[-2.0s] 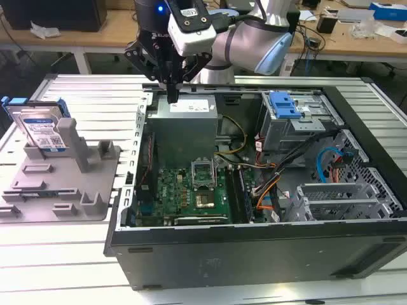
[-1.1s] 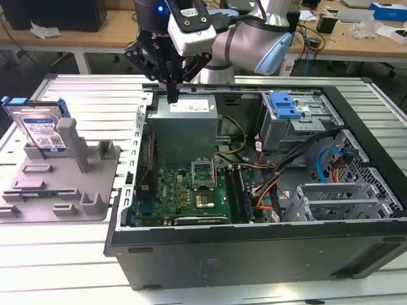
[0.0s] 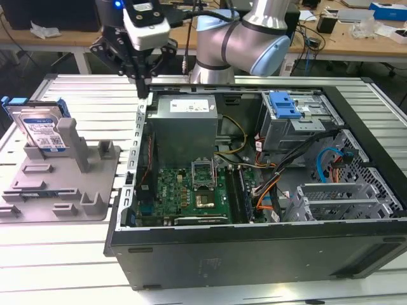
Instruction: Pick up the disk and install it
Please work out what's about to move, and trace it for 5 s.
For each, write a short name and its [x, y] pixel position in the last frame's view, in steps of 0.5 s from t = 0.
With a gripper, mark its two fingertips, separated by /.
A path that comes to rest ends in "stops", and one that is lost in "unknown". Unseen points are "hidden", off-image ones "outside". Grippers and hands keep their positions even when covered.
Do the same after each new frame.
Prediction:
gripper: [143, 95]/[143, 95] [130, 94]/[130, 93] [117, 93]/[117, 93] [101, 92]/[101, 92] [83, 90]/[83, 90] [70, 88]/[69, 88] [58, 86]/[58, 86] [52, 85]/[52, 85] stops

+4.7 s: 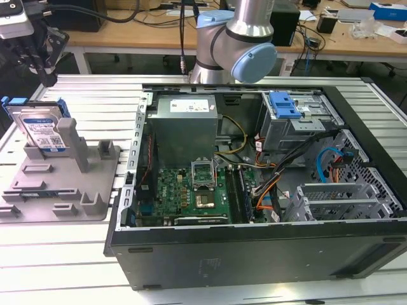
gripper: [52, 85]/[52, 85] [52, 85]/[51, 85] [51, 85]/[51, 85] [51, 85]/[51, 85] [57, 84]/[44, 86] [61, 82]/[39, 87] [60, 81]/[39, 88] [59, 81]/[38, 88] [58, 81]/[39, 89] stops

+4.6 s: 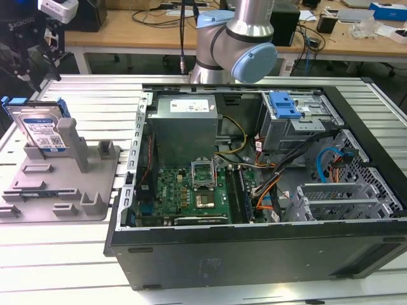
gripper: [57, 81]/[39, 90] [56, 81]/[39, 91] [54, 81]/[40, 91] [53, 81]/[40, 92] [51, 81]/[41, 93] [50, 82]/[42, 93] [49, 82]/[41, 93] [44, 80]/[36, 92] [37, 79]/[29, 90] stops

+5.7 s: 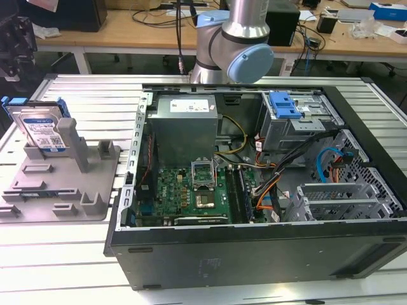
gripper: [35, 80]/[26, 91] [31, 80]/[21, 91] [26, 81]/[16, 92] [24, 82]/[14, 93] [24, 83]/[14, 94] [24, 85]/[14, 96] [25, 87]/[15, 98] [25, 88]/[16, 100] stops

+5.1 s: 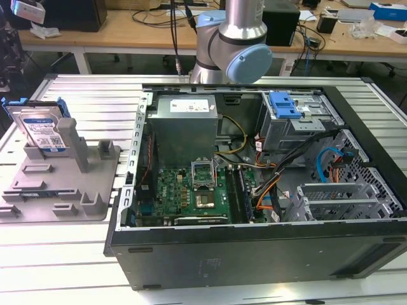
gripper: [24, 90]/[16, 101] [25, 91]/[16, 102] [25, 92]/[17, 103] [25, 93]/[17, 104] [25, 94]/[17, 106] [26, 96]/[18, 107] [27, 97]/[19, 109] [28, 100]/[20, 111] [28, 101]/[20, 112] stops

